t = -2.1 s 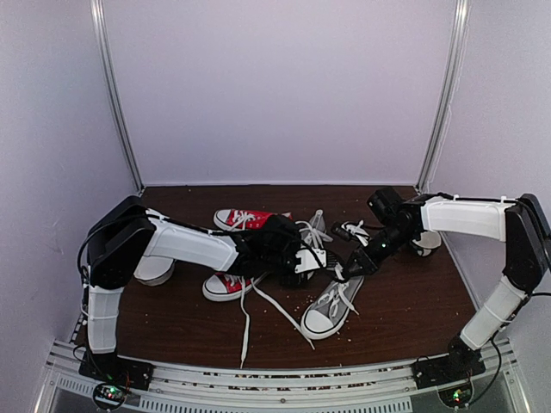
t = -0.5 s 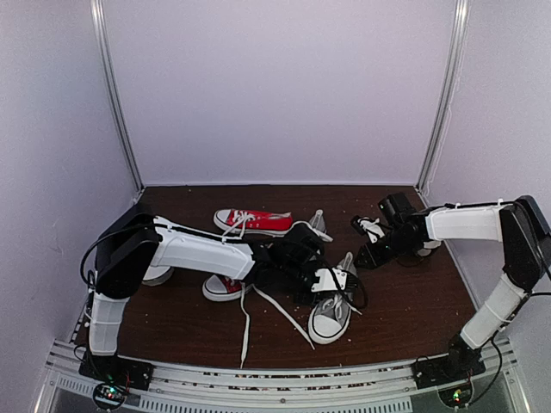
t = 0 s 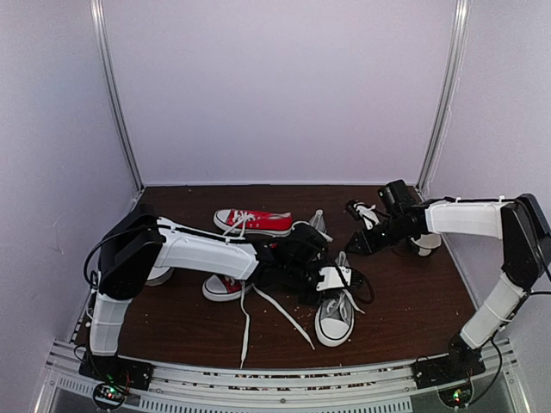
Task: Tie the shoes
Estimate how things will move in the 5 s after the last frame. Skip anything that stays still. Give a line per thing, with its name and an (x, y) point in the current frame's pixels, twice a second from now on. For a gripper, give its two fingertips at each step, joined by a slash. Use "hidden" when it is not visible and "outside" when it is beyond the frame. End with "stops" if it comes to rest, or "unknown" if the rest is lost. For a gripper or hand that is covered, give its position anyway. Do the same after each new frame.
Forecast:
robot's left gripper: (339, 292)/(338, 298) (321, 274)/(322, 286) (328, 273)/(330, 282) (328, 279)/(332, 289) (331, 281)/(335, 289) (331, 283)/(335, 294) (329, 291)/(329, 291) (321, 294)/(322, 295) (324, 288)/(328, 298) (329, 287)/(331, 297) (329, 289)/(331, 297)
robot's right gripper: (347, 249)/(351, 247) (387, 165)/(416, 152) (368, 209)/(390, 202) (367, 257)/(379, 253) (357, 258)/(366, 255) (351, 263)/(360, 260) (347, 269)/(356, 266) (348, 277)/(357, 272) (348, 280)/(356, 275) stops

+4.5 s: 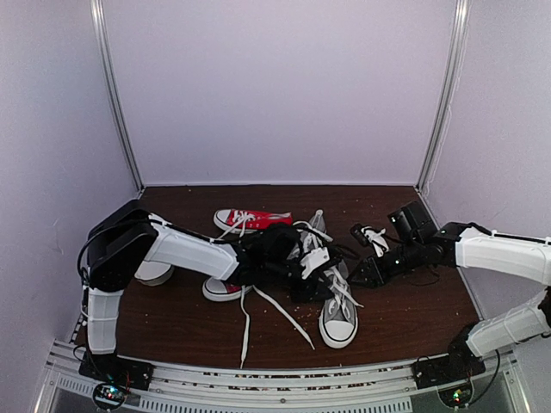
robot's left gripper: (330, 285)/(332, 296) (328, 290)/(330, 297) (328, 289)/(330, 296) (329, 290)/(329, 291) (317, 296)/(317, 296) (314, 301)/(314, 301) (315, 299)/(315, 299) (318, 295)/(318, 295) stops
robot's right gripper: (348, 281)/(356, 277) (347, 283)/(355, 278) (346, 284)/(353, 280) (346, 284)/(353, 280) (345, 286)/(352, 282) (344, 284)/(351, 280) (346, 282)/(353, 276) (339, 298)/(347, 292) (345, 297)/(348, 295) (350, 290)/(351, 290) (366, 291)/(366, 291)

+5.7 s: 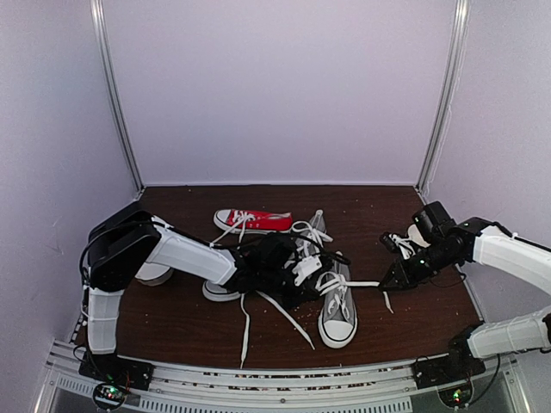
robot's left gripper: (318, 297)/(318, 297) (314, 298)/(314, 298) (299, 302)/(299, 302) (305, 281)/(311, 302) (332, 257)/(333, 283) (331, 265)/(334, 290) (330, 275)/(332, 286) (325, 276)/(328, 293) (331, 268)/(332, 295) (327, 279)/(328, 288) (321, 274)/(322, 287)
robot's right gripper: (380, 288)/(380, 288) (378, 295)/(378, 295) (379, 297)/(379, 297) (374, 295)/(374, 295) (372, 295)/(380, 295) (345, 278)/(353, 277) (337, 275)/(344, 274) stops

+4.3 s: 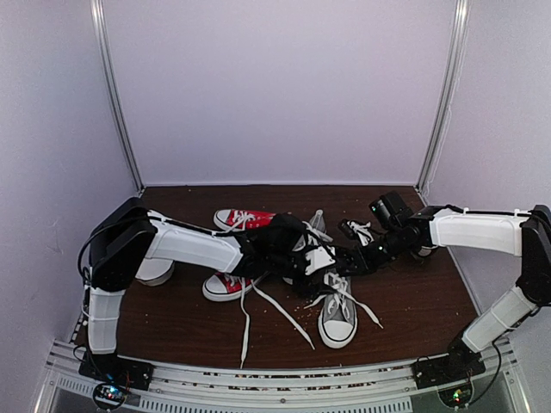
robot's left gripper: (333, 269)/(334, 292) (323, 279)/(323, 283) (322, 265)/(323, 294) (333, 259)/(331, 296) (339, 262)/(336, 294) (336, 269)/(334, 295) (336, 275)/(335, 289) (338, 274)/(339, 281) (337, 275)/(337, 276) (334, 275)/(335, 276) (334, 274)/(334, 279)
robot's right gripper: (340, 274)/(340, 274) (340, 273)/(340, 273) (340, 273)/(340, 273) (339, 273)/(339, 273) (339, 273)/(339, 273) (339, 274)/(339, 274) (339, 272)/(339, 272) (339, 272)/(339, 272) (338, 273)/(340, 273) (343, 260)/(346, 260) (338, 274)/(341, 274)

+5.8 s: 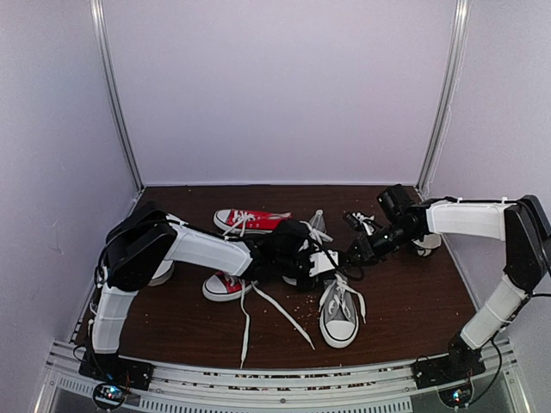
robot's right gripper: (340, 264)/(342, 265) (340, 273)/(342, 273) (337, 276)/(339, 276) (335, 280)/(338, 280) (338, 278)/(338, 278) (342, 277)/(342, 277) (340, 273)/(343, 272) (340, 271)/(341, 271) (338, 276)/(339, 276) (335, 277)/(337, 277) (334, 278)/(337, 278)

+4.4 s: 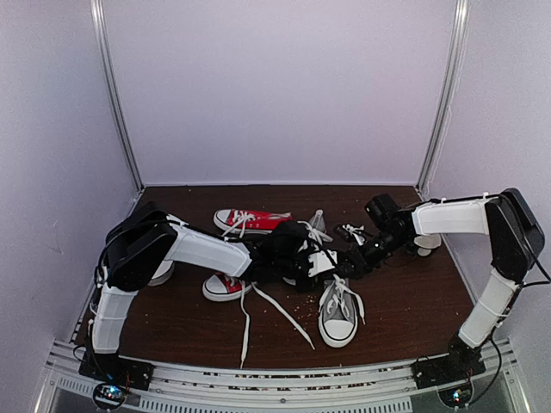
robot's left gripper: (334, 277)/(334, 277) (333, 279)/(333, 279) (333, 279)/(333, 279) (334, 278)/(334, 278) (332, 272)/(333, 278) (328, 269)/(330, 282) (338, 264)/(338, 280) (338, 276)/(338, 276) stops

